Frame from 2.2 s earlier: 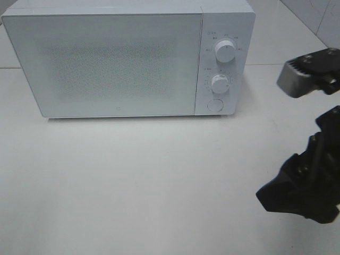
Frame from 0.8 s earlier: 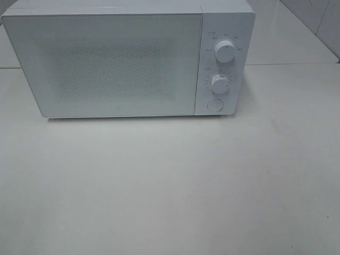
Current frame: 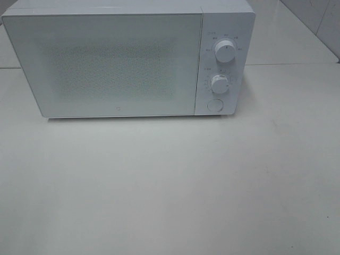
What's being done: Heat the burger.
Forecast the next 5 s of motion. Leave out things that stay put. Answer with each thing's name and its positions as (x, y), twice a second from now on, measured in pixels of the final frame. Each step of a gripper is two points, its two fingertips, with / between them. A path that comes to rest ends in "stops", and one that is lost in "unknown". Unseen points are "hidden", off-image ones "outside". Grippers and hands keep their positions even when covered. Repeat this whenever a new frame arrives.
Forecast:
black robot gripper: outside outside outside outside (337, 25)/(339, 28) (329, 38)/(339, 40) (301, 65)/(339, 67) (252, 91)/(297, 91) (221, 100)/(264, 101) (224, 100)/(253, 113) (233, 102)/(245, 123)

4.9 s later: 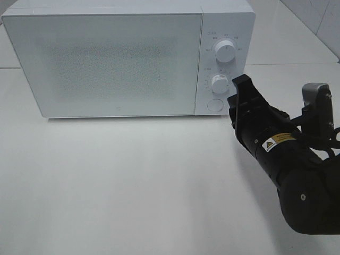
white microwave door: (109, 66) (109, 66) (109, 66) (109, 66) (109, 66) (109, 66) (109, 66) (109, 66) (109, 67) (100, 82) (71, 111)
black robot gripper: (232, 98)/(247, 124) (235, 117)/(236, 122) (228, 117)/(229, 122) (220, 117)/(222, 122) (216, 109)/(217, 113) (211, 105)/(212, 109) (212, 103)/(213, 107) stops

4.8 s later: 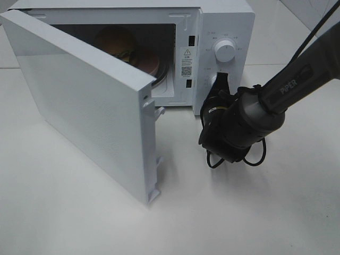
white microwave door: (88, 101) (50, 123) (35, 130) stops
black robot gripper: (211, 103)/(212, 106) (210, 102)/(211, 106) (204, 107)/(205, 111) (199, 115)/(202, 118) (196, 126)/(201, 128) (192, 136)/(200, 138) (201, 113)/(204, 118) (206, 93)/(209, 101) (198, 71)/(202, 94) (178, 68)/(183, 105) (156, 73)/(161, 107)

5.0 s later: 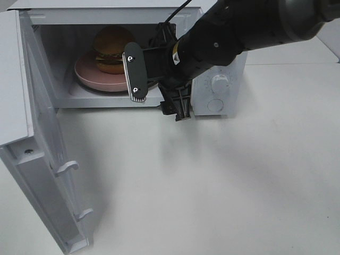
pink plate: (117, 69) (117, 69) (117, 69) (120, 69) (123, 70) (125, 71) (123, 71) (125, 82) (133, 91) (152, 101) (180, 109)
burger: (115, 50) (115, 50) (115, 50) (119, 50) (124, 50) (127, 50) (126, 49) (128, 58) (134, 65) (152, 73) (177, 77)
black robot gripper: (155, 73)/(160, 107) (137, 75)/(142, 106) (126, 76)/(130, 103) (124, 79)/(127, 100) (124, 83)/(126, 96) (124, 86)/(125, 94) (127, 88)/(128, 95) (136, 101)/(137, 108) (152, 112)/(153, 119) (181, 122)/(182, 130) (213, 133)/(215, 142)

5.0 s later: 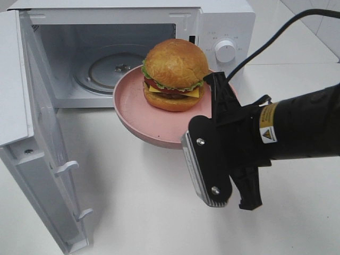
pink plate: (177, 107) (217, 127) (272, 141) (310, 139) (339, 137) hidden hidden hidden (339, 183) stops
burger: (175, 75) (216, 93) (271, 107) hidden hidden hidden hidden hidden hidden hidden hidden
black robot gripper: (212, 131)/(214, 140) (234, 165)/(238, 178) (283, 182)/(286, 197) (315, 174)/(316, 187) (339, 169)/(339, 181) (339, 174)/(339, 185) (339, 180)/(339, 190) (339, 186)/(339, 197) (339, 189)/(339, 200) (329, 165)/(312, 188) (325, 151)/(307, 184)

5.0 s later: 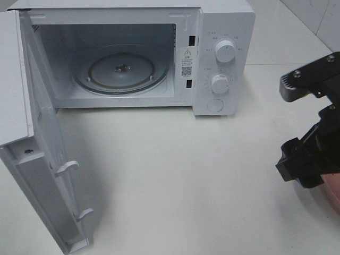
black robot gripper: (325, 151)/(307, 184) (339, 138)/(323, 162) outside outside outside outside outside outside outside outside outside

